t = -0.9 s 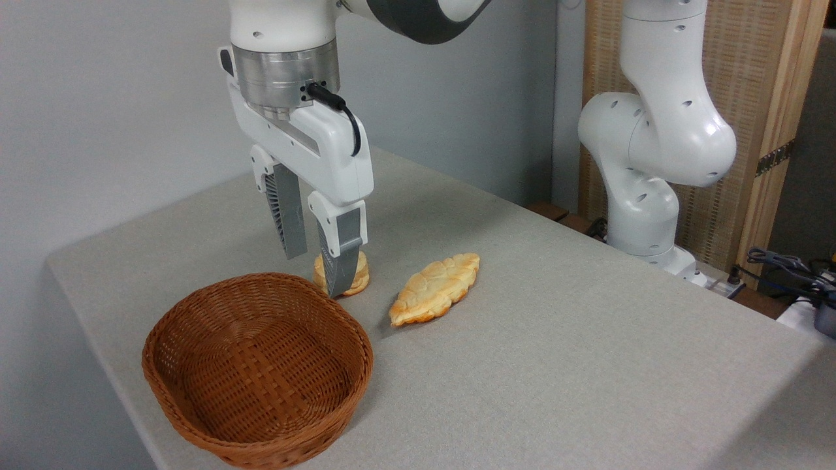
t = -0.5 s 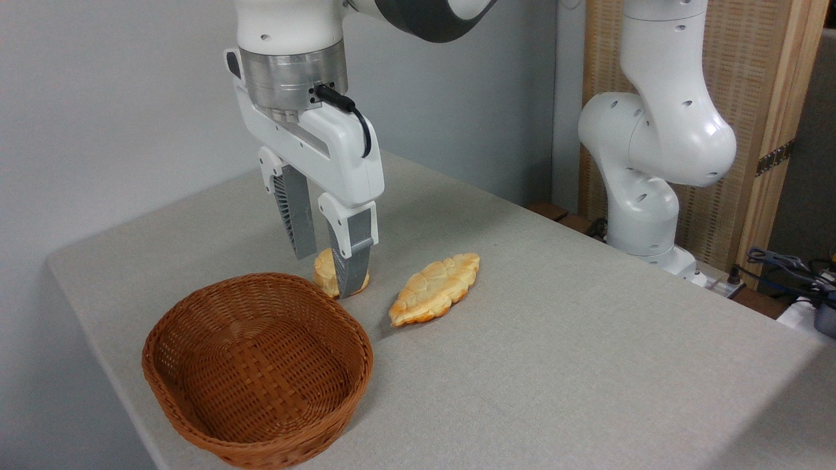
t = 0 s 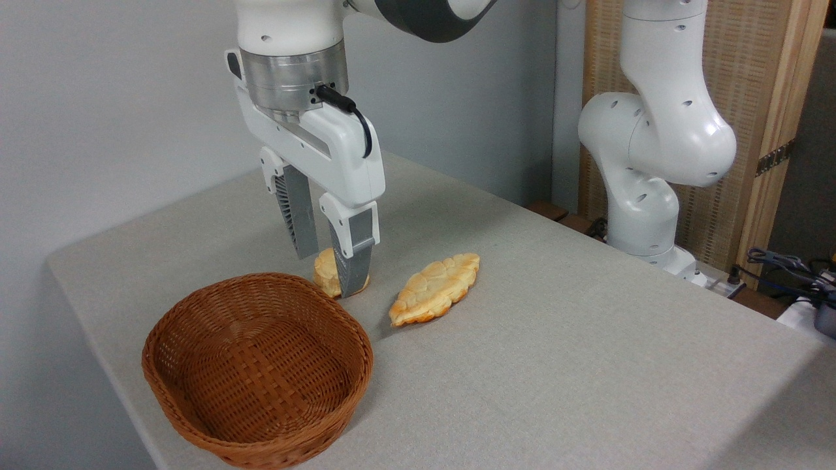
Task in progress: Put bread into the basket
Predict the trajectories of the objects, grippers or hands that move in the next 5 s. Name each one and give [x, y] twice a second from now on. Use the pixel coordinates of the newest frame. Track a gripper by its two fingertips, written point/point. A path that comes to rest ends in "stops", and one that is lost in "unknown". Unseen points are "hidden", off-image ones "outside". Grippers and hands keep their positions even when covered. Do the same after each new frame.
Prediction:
round bread roll: [341, 272] [341, 272] [341, 272] [341, 272] [341, 272] [341, 271] [341, 271] [341, 270] [336, 264] [317, 252] [278, 259]
robot gripper: [353, 292]/[308, 255] [370, 285]/[328, 255] [372, 280]/[339, 252] [361, 268]/[342, 245] [354, 274]/[341, 253] [354, 282]/[342, 261] [353, 281]/[344, 264] [353, 281]/[346, 267] [347, 272]/[339, 260] [329, 256]/[321, 246] [293, 261]/[283, 249]

